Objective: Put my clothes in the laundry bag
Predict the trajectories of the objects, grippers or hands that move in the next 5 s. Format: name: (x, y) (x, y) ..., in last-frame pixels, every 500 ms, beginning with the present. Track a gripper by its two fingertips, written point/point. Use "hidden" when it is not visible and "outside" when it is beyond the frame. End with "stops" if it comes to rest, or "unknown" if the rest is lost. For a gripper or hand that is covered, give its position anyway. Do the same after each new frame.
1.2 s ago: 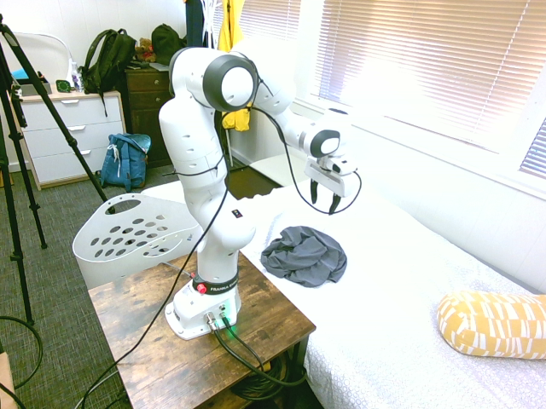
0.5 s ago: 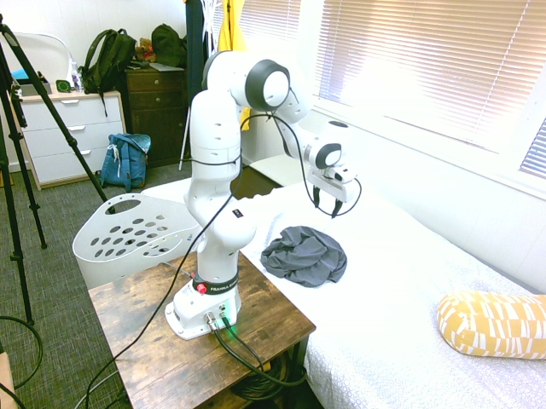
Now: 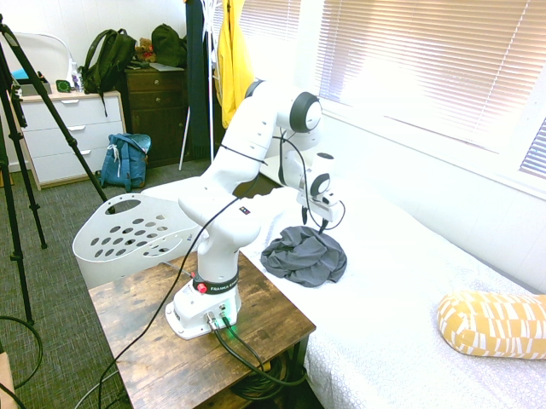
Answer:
dark gray garment: (305, 256) (305, 256) (305, 259) (305, 260) (305, 260) (305, 259) (291, 241) (273, 219) (225, 182) (167, 180) (136, 214)
robot gripper: (305, 225)/(320, 233) (296, 247)/(311, 256) (294, 256)/(308, 266) (296, 259)/(307, 268) (298, 262)/(303, 265) (298, 261)/(302, 264) (285, 230)/(289, 233) (268, 193)/(272, 194) (220, 155)/(226, 157) (162, 152)/(169, 153) (125, 183)/(132, 184)

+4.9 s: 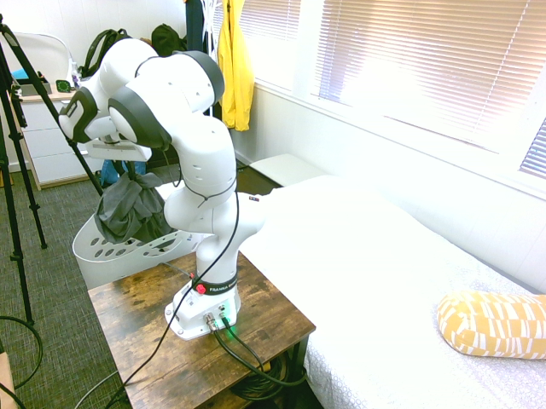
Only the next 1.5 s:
dark gray garment: (136, 210) (135, 222) hidden hidden
robot gripper: (125, 180)/(132, 181) (125, 193)/(133, 193) (149, 188)/(169, 189) (166, 185)/(195, 186)

